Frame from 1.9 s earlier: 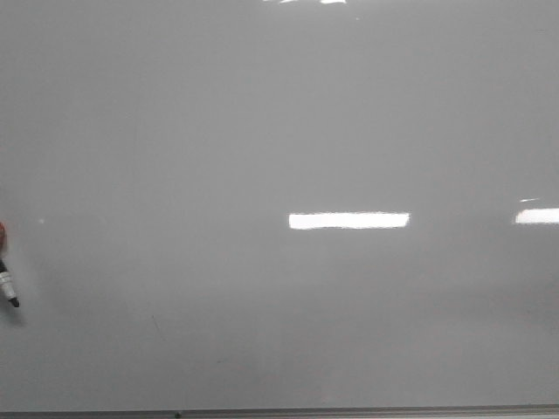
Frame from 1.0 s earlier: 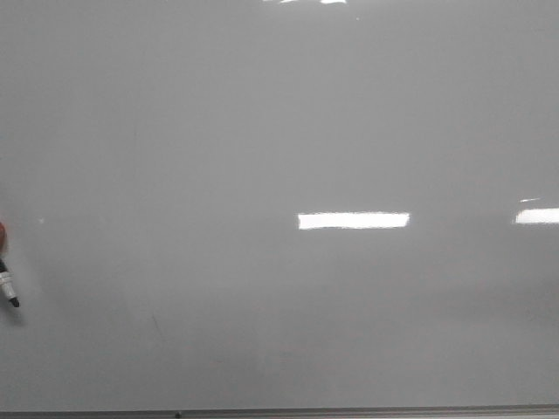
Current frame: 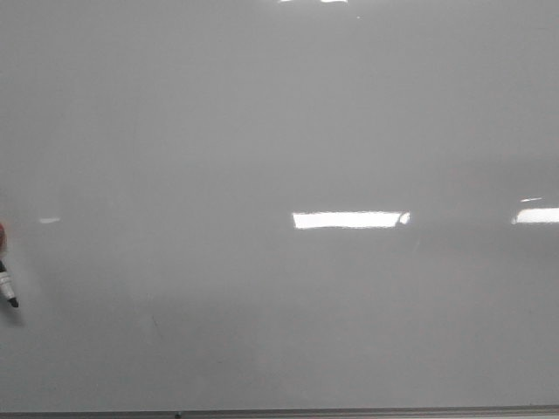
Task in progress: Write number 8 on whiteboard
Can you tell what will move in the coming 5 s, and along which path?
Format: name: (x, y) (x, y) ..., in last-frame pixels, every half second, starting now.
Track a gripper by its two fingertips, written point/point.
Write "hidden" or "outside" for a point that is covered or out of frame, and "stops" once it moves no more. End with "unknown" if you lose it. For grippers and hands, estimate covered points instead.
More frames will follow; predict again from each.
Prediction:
black whiteboard marker with red magnet: (4, 262) (4, 262) (4, 262) (4, 258) (4, 236) (4, 215) (4, 189) (37, 197) (75, 226) (77, 227) (81, 224)
robot's left gripper: outside outside outside outside/(38, 240) (12, 283)/(74, 254) (37, 269)/(49, 263) outside/(1, 250) outside (60, 271)/(46, 287) stops
robot's right gripper: outside outside outside outside outside outside outside outside (203, 117)/(250, 96) (30, 232)/(110, 189) (54, 234)/(81, 219)

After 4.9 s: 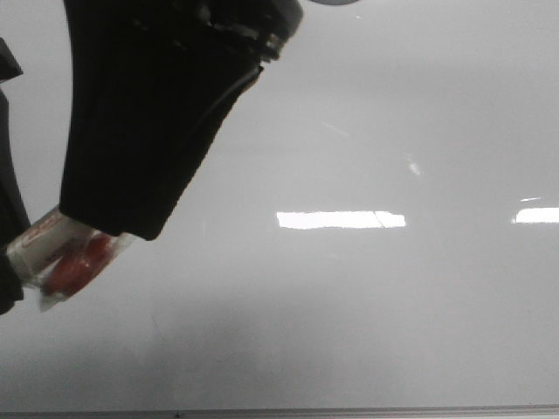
black whiteboard marker with red magnet: (77, 226) (100, 215) (212, 186) (344, 133) (287, 94) (253, 150) (281, 213) (224, 235) (283, 155) (235, 123) (144, 63)
robot's left gripper: (61, 270)/(48, 287) (65, 265)/(43, 295) (73, 250)/(36, 308) outside outside outside outside outside outside outside outside
robot's right gripper: (48, 233)/(80, 216) (60, 237)/(86, 222) (229, 179)/(241, 171) (384, 122)/(397, 118) (302, 87)/(321, 87) (257, 147)/(274, 146) (313, 199)/(328, 197) (234, 236)/(252, 232) (296, 153)/(312, 152) (238, 122)/(255, 121) (201, 11)/outside

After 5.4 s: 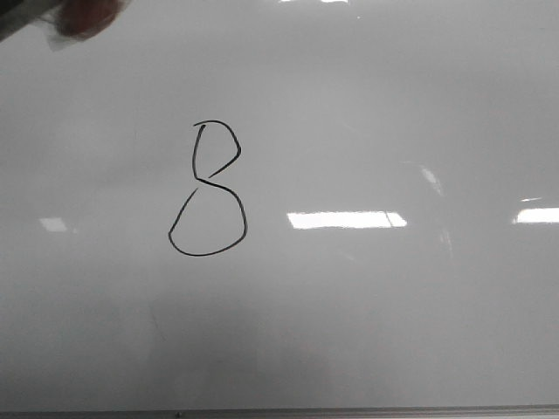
black whiteboard marker with red magnet: (61, 9) (43, 10) (25, 12) (84, 71) (98, 43) (30, 16) hidden hidden hidden hidden hidden
robot's left gripper: outside outside/(15, 9) outside/(22, 4) (80, 109)/(82, 113) (132, 51)/(142, 50) (18, 49)/(30, 45) (3, 127)/(15, 125) outside outside outside outside

